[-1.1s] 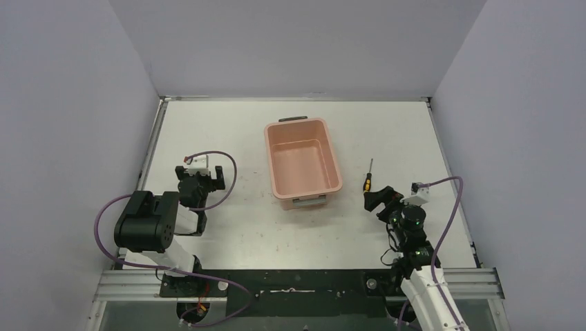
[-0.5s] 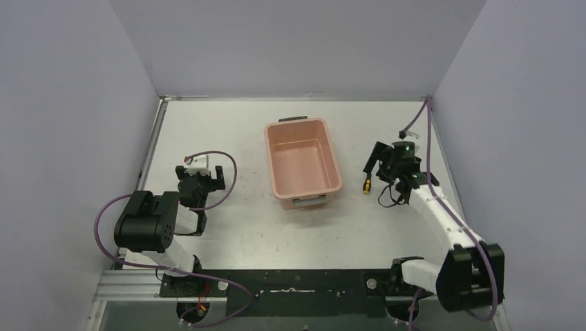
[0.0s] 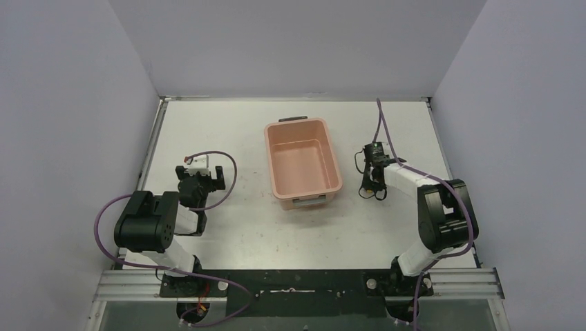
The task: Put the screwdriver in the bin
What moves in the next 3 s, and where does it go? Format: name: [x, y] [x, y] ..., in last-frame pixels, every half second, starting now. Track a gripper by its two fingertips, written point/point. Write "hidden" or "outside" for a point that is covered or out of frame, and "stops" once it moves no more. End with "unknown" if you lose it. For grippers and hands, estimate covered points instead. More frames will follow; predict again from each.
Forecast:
yellow and black screwdriver: [369, 176] [349, 175] [326, 174] [302, 173] stops
right gripper: [365, 187]/[374, 188] [346, 186]/[355, 186] [324, 184]/[333, 183] [302, 182]/[311, 180] [321, 180]/[342, 179] [345, 178]/[379, 178] [368, 175]/[416, 176]

